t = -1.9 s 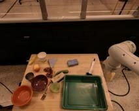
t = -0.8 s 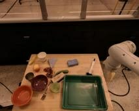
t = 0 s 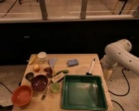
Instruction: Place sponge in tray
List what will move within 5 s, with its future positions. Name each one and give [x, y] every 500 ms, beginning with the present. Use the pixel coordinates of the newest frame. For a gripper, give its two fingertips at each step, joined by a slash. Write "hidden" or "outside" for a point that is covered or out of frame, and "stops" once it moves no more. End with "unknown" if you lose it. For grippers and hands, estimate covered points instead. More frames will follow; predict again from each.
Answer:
robot's right gripper: [104, 77]/[100, 62] [101, 74]/[96, 60] [95, 71]/[90, 57] [91, 69]/[87, 55] [89, 68]/[84, 55] [88, 67]/[83, 54] [86, 66]/[81, 54] [85, 66]/[80, 54] [85, 66]/[79, 54] [83, 65]/[78, 54] [82, 65]/[77, 54]

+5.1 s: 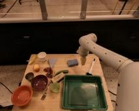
robot's right gripper: [82, 65]/[77, 54] [81, 65]/[76, 54] [80, 66]/[75, 55] [79, 66]/[75, 56] [80, 67]/[75, 57] [80, 68]/[75, 58] [79, 68]/[75, 59] [79, 68]/[75, 60] [79, 69]/[75, 61] [79, 68]/[75, 61] [79, 68]/[76, 62]

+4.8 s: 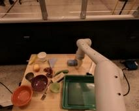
blue sponge: [73, 63] [73, 63] [74, 63] [75, 63] [76, 62] [77, 62] [78, 62] [79, 62] [80, 62] [81, 64] [81, 65]
robot's right gripper: [79, 68]/[75, 62] [79, 68]/[76, 63] [79, 66]/[78, 64] [79, 65]/[79, 64] [80, 64]/[80, 63] [81, 64]/[80, 63] [82, 63]/[82, 62] [83, 63]/[83, 62] [85, 64]/[84, 63] [86, 65]/[85, 64] [86, 67]/[86, 66]

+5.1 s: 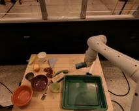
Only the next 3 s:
blue sponge: [81, 65] [82, 68] [82, 70] [83, 73] [83, 76] [83, 80] [83, 82]
robot's right gripper: [86, 67]/[86, 66] [87, 70]/[87, 69] [88, 72]/[87, 71] [88, 74]/[88, 73] [89, 77]/[88, 76] [89, 80]/[88, 79] [88, 84]/[88, 83]

